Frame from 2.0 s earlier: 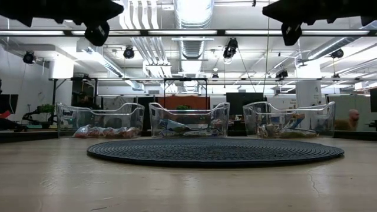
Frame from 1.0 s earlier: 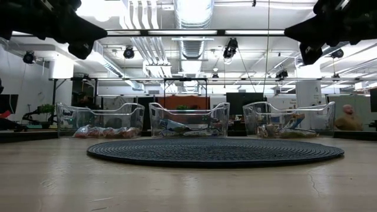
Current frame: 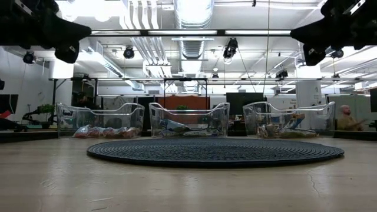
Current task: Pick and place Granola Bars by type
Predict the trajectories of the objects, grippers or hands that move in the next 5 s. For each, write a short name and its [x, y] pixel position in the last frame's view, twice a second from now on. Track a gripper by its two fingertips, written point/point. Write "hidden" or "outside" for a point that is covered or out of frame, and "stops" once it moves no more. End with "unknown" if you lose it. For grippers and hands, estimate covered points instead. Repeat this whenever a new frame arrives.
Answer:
robot's left gripper: [93, 38]/[93, 38] [92, 48]/[92, 48] [90, 61]/[90, 61] [89, 58]/[89, 58] stops
robot's right gripper: [290, 33]/[290, 33] [290, 43]/[290, 43] [290, 46]/[290, 46] [290, 48]/[290, 48] [290, 48]/[290, 48] [290, 48]/[290, 48] [293, 55]/[293, 55] [295, 56]/[295, 56] [293, 48]/[293, 48] [297, 41]/[297, 41] [300, 32]/[300, 32]

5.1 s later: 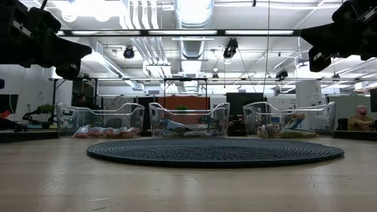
robot's right gripper: [301, 34]/[301, 34] [300, 37]/[300, 37] [301, 49]/[301, 49] stops

